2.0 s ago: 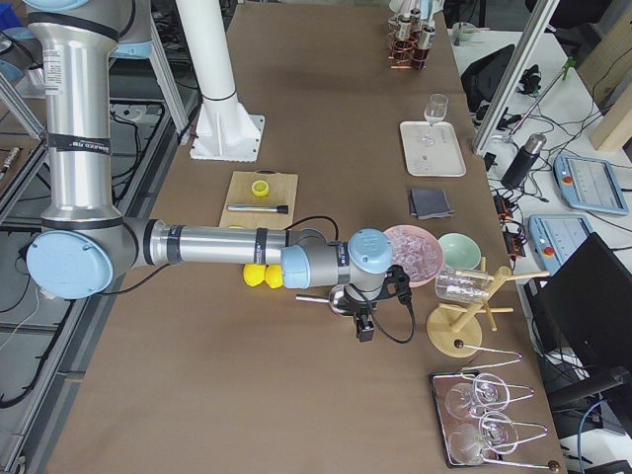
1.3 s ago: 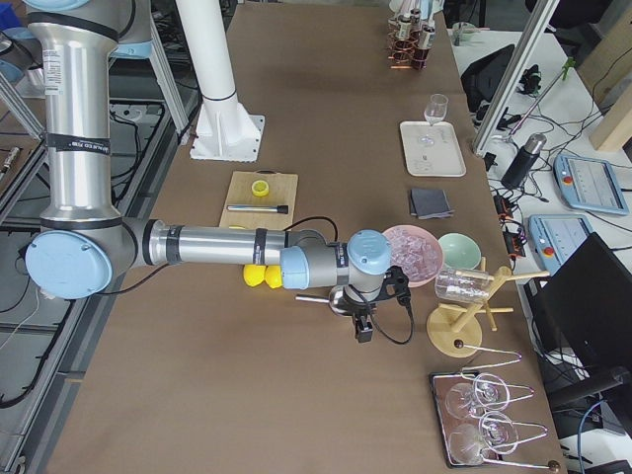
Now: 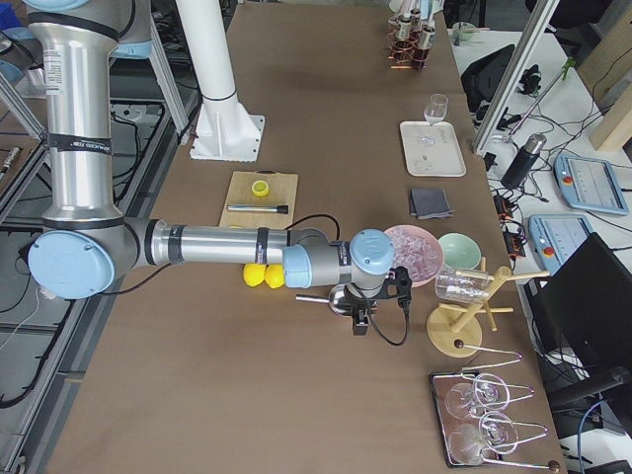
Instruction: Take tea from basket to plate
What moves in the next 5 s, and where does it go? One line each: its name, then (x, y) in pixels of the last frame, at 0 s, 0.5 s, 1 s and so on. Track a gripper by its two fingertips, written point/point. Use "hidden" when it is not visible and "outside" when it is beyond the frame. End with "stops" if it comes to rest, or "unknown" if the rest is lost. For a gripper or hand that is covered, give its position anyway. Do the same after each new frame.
robot's right gripper: (355, 294)/(357, 327) (355, 296)/(355, 329) (356, 297)/(357, 330) (356, 296)/(358, 329) (361, 290)/(363, 323) (374, 275)/(376, 307) (380, 261)/(383, 292) (380, 245)/(384, 275) (376, 233)/(382, 262) (372, 227)/(378, 255) (370, 222)/(377, 250)

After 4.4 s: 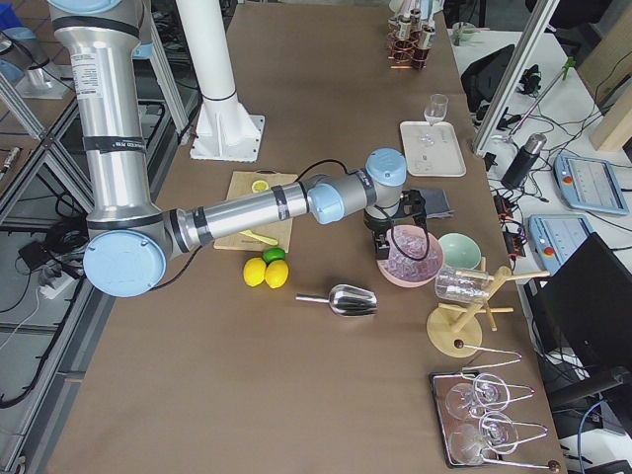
copper wire basket: (406, 47) (406, 47) (404, 43) (398, 40) (390, 39) (381, 39) (368, 60) (354, 84) (343, 97) (332, 109) (322, 121)
tea bottle with white cap: (423, 46) (423, 46) (421, 42) (415, 40) (406, 40) (397, 40) (383, 64) (368, 91) (358, 104) (347, 117) (337, 129)
tea bottle with white cap: (401, 40) (401, 40) (399, 34) (392, 30) (383, 29) (373, 29) (361, 50) (347, 74) (335, 87) (323, 100) (312, 113)
tea bottle with white cap: (414, 33) (414, 33) (411, 28) (405, 24) (398, 22) (390, 20) (381, 40) (372, 62) (360, 75) (348, 88) (337, 101)
robot's left gripper: outside outside outside outside outside outside (379, 4)/(373, 4) (368, 25)/(362, 25) (355, 46)/(349, 46) (343, 59)/(337, 59) (334, 70)/(328, 69)
robot's right gripper: (373, 228)/(379, 256) (370, 223)/(377, 250) (367, 218)/(374, 245) stops

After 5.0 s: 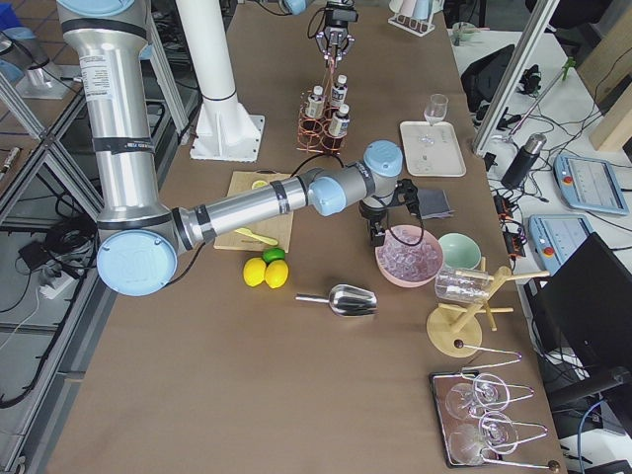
copper wire basket: (322, 121) (322, 122) (322, 123) (323, 123) (324, 122) (324, 122) (325, 122) (325, 122) (327, 122) (332, 121) (337, 120)
tea bottle with white cap: (337, 129) (338, 129) (339, 129) (341, 128) (343, 128) (343, 128) (343, 129) (343, 130) (342, 130) (347, 129) (352, 127)
tea bottle with white cap: (312, 113) (312, 113) (313, 114) (314, 115) (315, 115) (316, 115) (316, 115) (317, 115) (318, 115) (322, 114) (327, 113)
robot's right gripper: (365, 217)/(373, 244) (366, 217)/(373, 244) (366, 217)/(373, 244) (370, 213)/(377, 239) (379, 176)/(378, 200) (387, 145)/(375, 166) (383, 129)/(366, 147) (384, 121)/(369, 139) (362, 109)/(347, 125) (355, 106)/(341, 120) (359, 102)/(345, 116)

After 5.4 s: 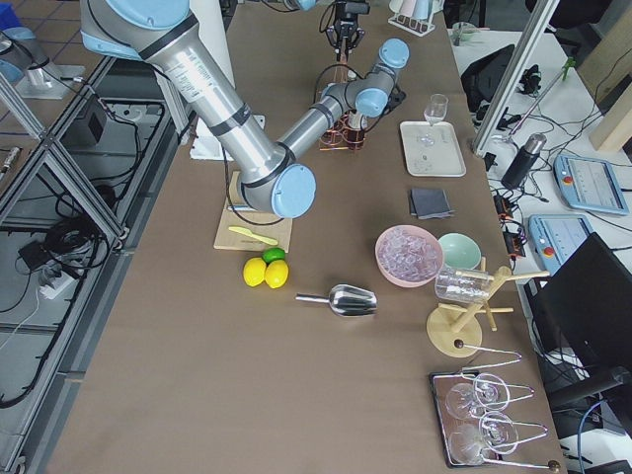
copper wire basket: (341, 119) (339, 120) (338, 121) (337, 122) (337, 122) (337, 122) (339, 121) (341, 114) (343, 108) (359, 88) (382, 64)
tea bottle with white cap: (357, 125) (355, 126) (353, 128) (352, 129) (352, 129) (352, 127) (358, 113) (387, 124) (416, 135) (435, 144) (447, 150)
tea bottle with white cap: (330, 113) (329, 113) (328, 114) (327, 115) (327, 115) (327, 114) (330, 113) (333, 106) (336, 99) (353, 80) (376, 57)
tea bottle with white cap: hidden hidden hidden hidden hidden hidden hidden hidden (357, 86) (370, 69) (391, 45)
robot's left gripper: (345, 63)/(339, 63) (344, 64)/(338, 64) (344, 65)/(338, 64) (344, 66)/(339, 66) (345, 66)/(339, 66) (345, 66)/(339, 66) (345, 66)/(339, 65) (346, 64)/(340, 64) (351, 52)/(345, 52) (368, 27)/(362, 28) (392, 1)/(387, 3)
robot's right gripper: (368, 98)/(354, 112) (367, 97)/(354, 110) (359, 98)/(349, 109) (357, 100)/(350, 107) (359, 100)/(351, 109) (359, 101)/(352, 107) (364, 84)/(356, 90) (384, 62)/(375, 69) (423, 93)/(416, 100) (443, 122)/(438, 130) (449, 121)/(446, 129)

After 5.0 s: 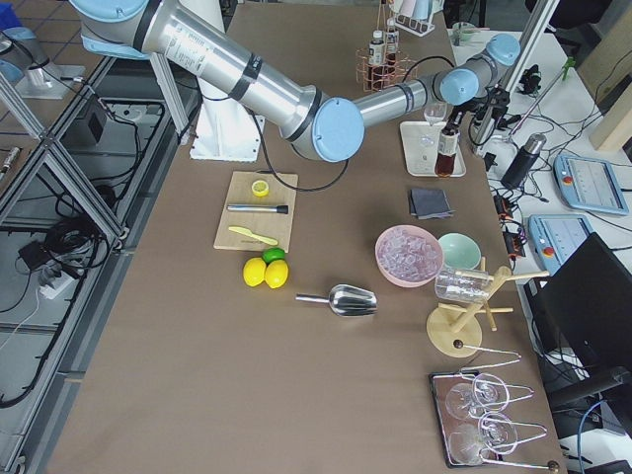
copper wire basket: (381, 64) (393, 54) (405, 44) (417, 40) (425, 48) (425, 50) (422, 52) (419, 53) stops
tea bottle with white cap: (447, 150) (441, 145) (435, 139) (431, 137) (432, 141) stops
tea bottle with white cap: (375, 57) (388, 47) (400, 37) (412, 33) (419, 41) (418, 44) (416, 45) (413, 45) stops
tea bottle with white cap: (390, 45) (403, 37) (417, 29) (429, 26) (436, 33) (436, 35) (433, 36) (430, 37) stops
robot's left gripper: (391, 2)/(385, 4) outside outside outside outside outside stops
robot's right gripper: (449, 121)/(446, 129) (442, 113)/(440, 122) (435, 109)/(434, 117) (434, 110)/(433, 118) (434, 114)/(433, 122) (433, 114)/(432, 124) (431, 98)/(430, 119) (404, 105)/(403, 126) (373, 156)/(374, 177) (355, 223)/(352, 248) (340, 287)/(334, 318)

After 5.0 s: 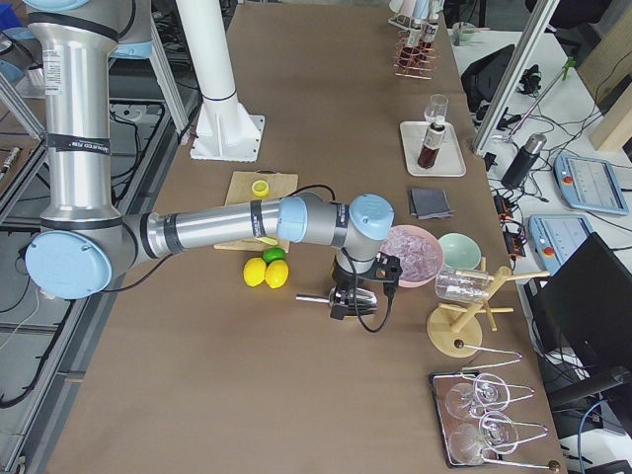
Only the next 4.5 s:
robot's left gripper: outside outside outside outside/(428, 1) outside/(423, 0) outside outside outside outside outside
robot's right gripper: (340, 284)/(335, 315) (334, 317)/(329, 352) (330, 320)/(330, 357) (329, 323)/(329, 360) (330, 323)/(330, 361) stops

